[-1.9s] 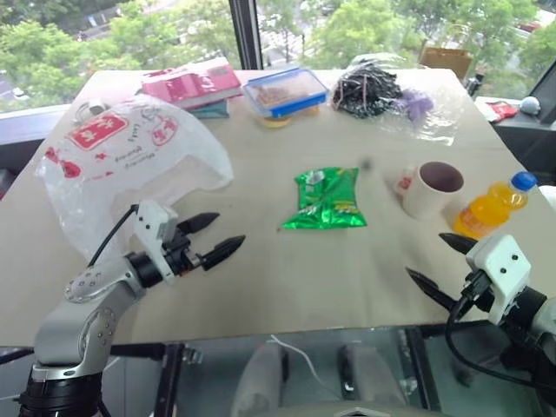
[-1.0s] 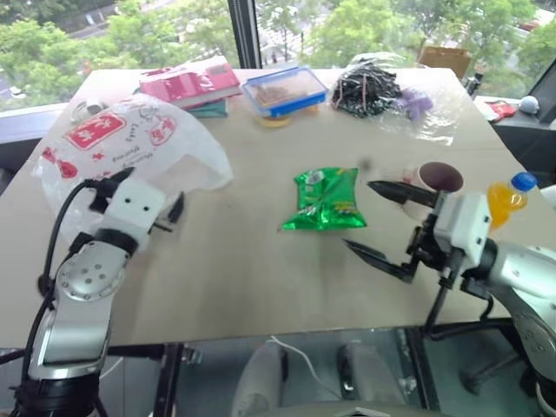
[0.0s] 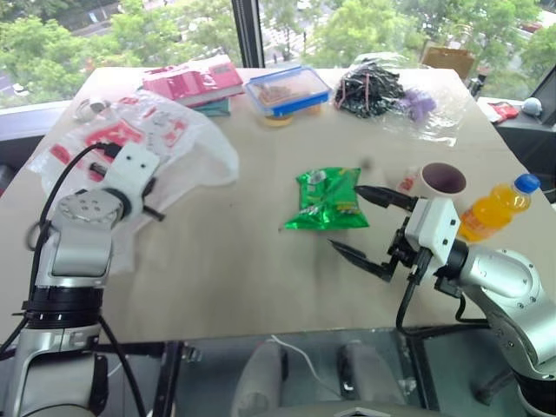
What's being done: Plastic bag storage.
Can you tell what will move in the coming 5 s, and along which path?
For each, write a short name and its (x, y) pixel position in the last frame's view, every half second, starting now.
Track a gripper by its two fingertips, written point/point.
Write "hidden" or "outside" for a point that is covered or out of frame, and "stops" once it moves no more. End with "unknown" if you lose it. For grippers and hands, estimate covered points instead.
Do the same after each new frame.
white plastic bag with red print: (135, 165) (211, 185) (218, 191) (214, 191) (214, 190) (218, 191) (224, 196) (231, 202) (242, 190) (253, 185) (257, 183)
green snack packet: (326, 201) (319, 201) (322, 201) (322, 198) (331, 210) (309, 216) (273, 202) (236, 188) (251, 169) (239, 189) (241, 195)
left gripper: (132, 163)/(144, 169) (209, 170)/(214, 174) (221, 166)/(224, 169) (224, 163)/(227, 166) (226, 158)/(228, 162) (235, 158)/(238, 161) (252, 163)/(254, 166) (268, 168)/(270, 171) (266, 154)/(269, 158) (262, 158)/(264, 162) (261, 158)/(264, 162)
right gripper: (328, 240)/(353, 189) (344, 235)/(369, 194) (338, 216)/(344, 204) (333, 210)/(335, 206) (348, 218)/(350, 214) (326, 217)/(328, 214) (285, 200)/(286, 196) (243, 182)/(245, 179) (262, 159)/(265, 156) (241, 201)/(259, 182) (300, 198)/(324, 180)

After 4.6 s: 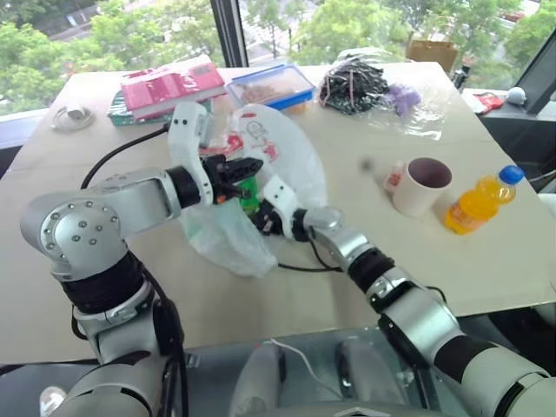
white plastic bag with red print: (255, 184) (258, 183) (260, 182) (260, 182) (260, 182) (254, 179) (249, 176) (241, 172) (246, 173) (252, 174) (253, 171)
green snack packet: (235, 195) (242, 195) (250, 196) (250, 196) (250, 196) (248, 189) (247, 191) (244, 192) (250, 186) (256, 180) (254, 175)
cream mug: (420, 187) (424, 188) (428, 189) (428, 189) (428, 189) (330, 179) (288, 174) (251, 179) (248, 176) (245, 174) (255, 190)
orange soda bottle: (481, 202) (487, 204) (493, 207) (493, 207) (493, 207) (493, 207) (489, 205) stops
left gripper: (261, 160)/(263, 163) (262, 158)/(264, 161) (262, 155)/(265, 159) (262, 155)/(265, 159) (261, 155)/(264, 159) (267, 138)/(269, 141) (266, 135)/(269, 138) (267, 131)/(270, 134) (273, 140)/(276, 143) (279, 149)/(281, 153) (277, 135)/(279, 139)
right gripper: (235, 213)/(256, 189) (317, 194)/(341, 177) (399, 175)/(426, 165) (412, 190)/(431, 178) (415, 197)/(426, 186) (330, 181)/(341, 174) (286, 174)/(297, 169) (251, 178)/(260, 175) (248, 170)/(256, 166) (246, 162)/(252, 157) (307, 163)/(335, 154)

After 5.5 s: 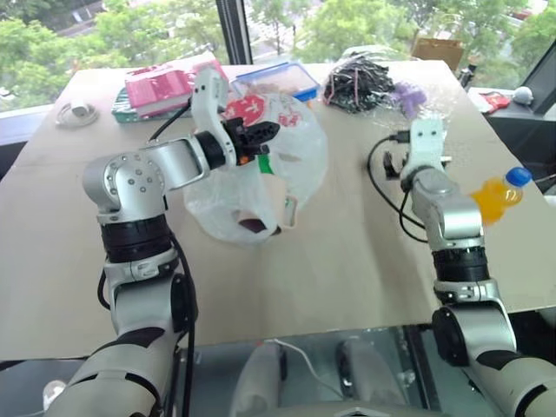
white plastic bag with red print: (255, 168) (255, 168) (255, 168) (252, 167) (254, 169) (257, 168) (265, 168) (271, 168) (267, 168) (267, 168) (260, 168)
green snack packet: (252, 169) (252, 165) (254, 162) (256, 162) (256, 164) (259, 161) (265, 167) (269, 169) (266, 168) (266, 168) (261, 168)
small red lollipop: hidden hidden (362, 169) (285, 165) hidden (281, 173) (288, 173) (289, 173) (289, 173) (289, 173) (281, 174)
orange soda bottle: (486, 203) (486, 203) (486, 203) (490, 205) (490, 205) (487, 203) (492, 207) (493, 208) (493, 208) (495, 207) (427, 182)
left gripper: (277, 124)/(280, 128) (275, 121)/(277, 124) (273, 119)/(275, 123) (281, 129)/(283, 132) (280, 135)/(282, 138) (268, 123)/(270, 126) (289, 128)/(292, 132) (303, 130)/(306, 134) (294, 132)/(296, 136) (293, 132)/(295, 136) (289, 129)/(292, 133)
right gripper: (387, 153)/(429, 154) (402, 169)/(414, 169) (349, 178)/(361, 170) (273, 173)/(282, 167) (253, 160)/(262, 152) (293, 170)/(318, 142) (459, 137)/(496, 132) (509, 178)/(552, 172) (488, 197)/(533, 189) (476, 196)/(514, 188) (406, 176)/(437, 169)

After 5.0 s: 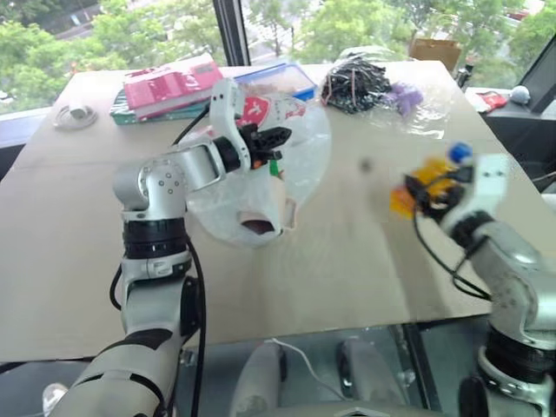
white plastic bag with red print: (260, 168) (254, 165) (248, 167) (244, 170) (243, 171) (243, 173) (240, 169) (239, 170) (237, 171) (233, 170) (228, 169)
green snack packet: (261, 168) (262, 165) (259, 170) (257, 175) (255, 177) (254, 178) (244, 169) (242, 169) (239, 169) (230, 169) (227, 166)
cream mug: (267, 206) (261, 213) (256, 218) (251, 222) (248, 223) (246, 228) (244, 228) (238, 228) (231, 229) (217, 234) (212, 235)
orange soda bottle: (427, 182) (304, 166) (287, 162) (269, 154) (263, 149) (259, 162) (265, 185) (252, 187) (238, 189) (229, 190) (226, 191)
left gripper: (289, 129)/(292, 133) (290, 104)/(293, 108) (292, 112)/(295, 116) (293, 129)/(295, 133) (284, 127)/(287, 130) (276, 134)/(278, 137) (263, 110)/(266, 113) (263, 111)/(266, 114) (263, 111)/(266, 115) (239, 124)/(241, 127) (231, 122)/(234, 125)
right gripper: (406, 176)/(437, 169) (288, 158)/(313, 151) (272, 160)/(295, 151) (258, 155)/(279, 145) (252, 150)/(272, 138) (248, 157)/(268, 140) (258, 189)/(283, 157) (256, 203)/(280, 173) (253, 216)/(277, 189) (268, 200)/(293, 173) (250, 188)/(277, 161)

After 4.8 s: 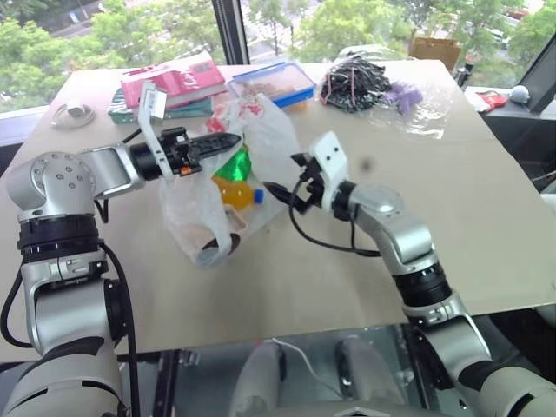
green snack packet: (228, 169) (225, 163) (234, 161) stops
cream mug: (212, 235) (212, 235) (214, 235) (212, 235) (212, 235) (219, 233) (226, 231) stops
left gripper: (238, 136)/(241, 139) (222, 101)/(224, 104) (222, 111)/(224, 115) (224, 111)/(227, 114) (218, 113)/(221, 117) (212, 115)/(215, 119) (214, 117)/(217, 120) (223, 117)/(225, 121) (226, 117)/(229, 120) (229, 117)/(231, 119) (230, 116)/(233, 118)
right gripper: (263, 183)/(291, 156) (231, 195)/(255, 169) (296, 146)/(316, 136) (265, 177)/(283, 146) (260, 183)/(277, 145) (283, 172)/(299, 143) (300, 159)/(314, 146) (285, 157)/(296, 135) (271, 163)/(284, 140) (256, 169)/(274, 148) (242, 160)/(262, 143)

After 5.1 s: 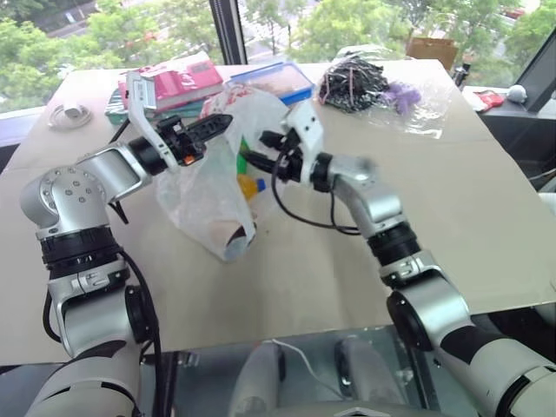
white plastic bag with red print: (225, 168) (224, 166) (225, 167) (224, 168) (223, 169) (223, 176) (227, 183) (232, 188) (236, 191) (242, 190) (242, 184)
cream mug: (226, 231) (226, 231) (226, 231) (226, 231) (226, 231) (224, 236) (228, 236) (235, 236) (239, 238) (245, 237) (247, 230)
orange soda bottle: (228, 190) (228, 190) (228, 190) (228, 190) (228, 190) (228, 196) (229, 202) (231, 205) (235, 208) (242, 208) (241, 202)
left gripper: (230, 116)/(233, 118) (228, 109)/(231, 113) (226, 133)/(229, 138) (219, 195)/(223, 204) (213, 245)/(218, 256) (213, 244)/(219, 254) (213, 247)/(224, 255) (210, 253)/(228, 258) (198, 255)/(233, 265) (199, 257)/(240, 261) (205, 248)/(244, 253)
right gripper: (240, 152)/(260, 136) (239, 158)/(254, 143) (247, 163)/(260, 150) (254, 160)/(266, 150) (259, 156)/(270, 149) (264, 164)/(276, 157) (290, 180)/(299, 176) (327, 205)/(334, 202) (364, 231)/(377, 227) (392, 259)/(432, 254) (378, 242)/(417, 235)

